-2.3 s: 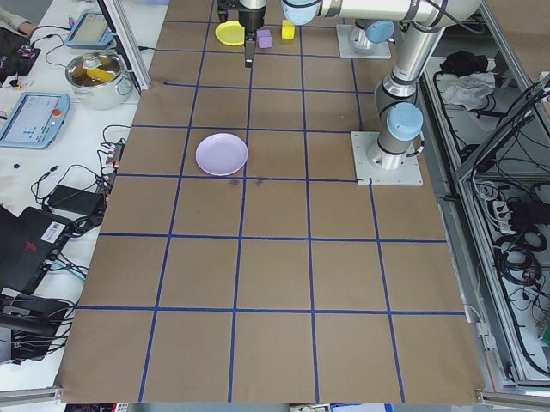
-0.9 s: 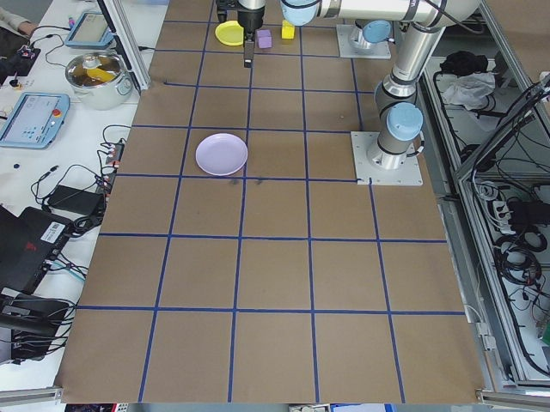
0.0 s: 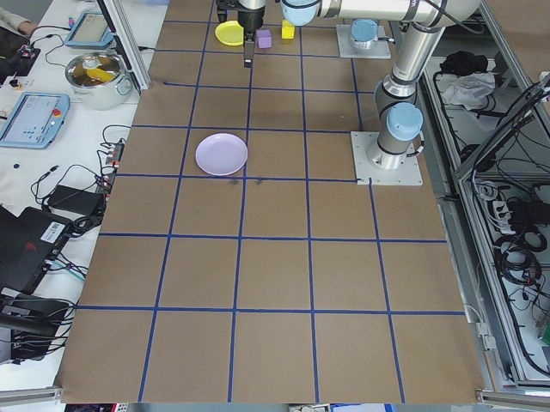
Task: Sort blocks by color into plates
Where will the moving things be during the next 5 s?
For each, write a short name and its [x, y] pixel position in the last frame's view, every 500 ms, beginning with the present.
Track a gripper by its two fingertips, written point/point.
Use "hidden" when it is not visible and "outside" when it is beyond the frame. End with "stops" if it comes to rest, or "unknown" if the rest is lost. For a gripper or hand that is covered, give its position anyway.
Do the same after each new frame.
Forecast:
yellow block: [288, 30] [288, 30] [287, 30] [285, 29] hidden hidden hidden [235, 28] stops
right gripper: outside outside [287, 30]/[286, 24] [284, 28]/[283, 23] [264, 25]/[264, 20] [249, 24]/[249, 18] [243, 25]/[243, 19] [237, 26]/[237, 20] [242, 30]/[242, 24] [251, 36]/[251, 30] [261, 42]/[260, 35]

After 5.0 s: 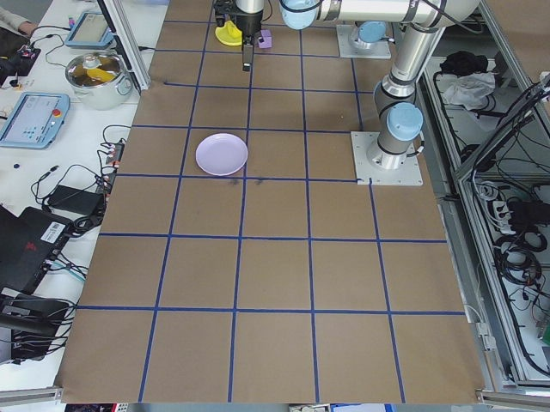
purple block: [264, 39] [261, 41] [259, 44] [258, 50] [261, 65] [264, 80] [265, 96] [265, 106] stops
left gripper: [247, 71]/[248, 64] [247, 71]/[248, 64] [247, 71]/[248, 64] [247, 71]/[248, 64] [246, 71]/[248, 64] [246, 71]/[247, 64] [246, 71]/[247, 64] [246, 72]/[248, 65] [249, 77]/[251, 70] [254, 86]/[256, 79] [259, 93]/[261, 86]
right gripper: [261, 42]/[260, 35] [260, 45]/[259, 38] [258, 47]/[258, 40] [258, 54]/[258, 47] [262, 70]/[261, 62] [266, 85]/[264, 76] [267, 92]/[266, 83] [262, 84]/[262, 76] [255, 66]/[255, 59] outside outside

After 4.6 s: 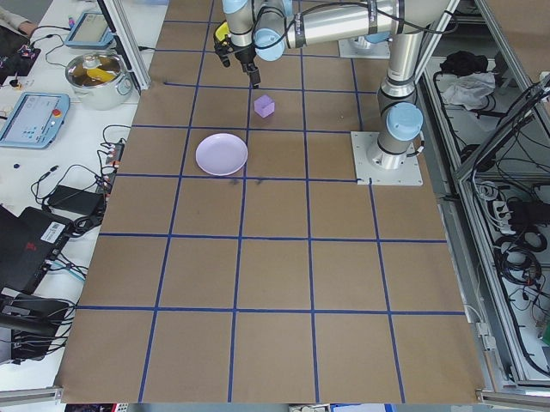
purple block: [264, 106] [264, 106] [264, 106] [264, 106] [264, 106] [260, 105] [250, 99] [236, 106] [220, 127] [216, 138] [212, 148]
left gripper: [255, 88]/[258, 82] [260, 95]/[262, 89] [263, 103]/[265, 95] [266, 110]/[266, 101] [266, 111]/[265, 102] [261, 110]/[261, 101] [249, 104]/[250, 95] [235, 110]/[236, 101] [218, 131]/[219, 122] [215, 137]/[215, 130] [212, 144]/[210, 138]

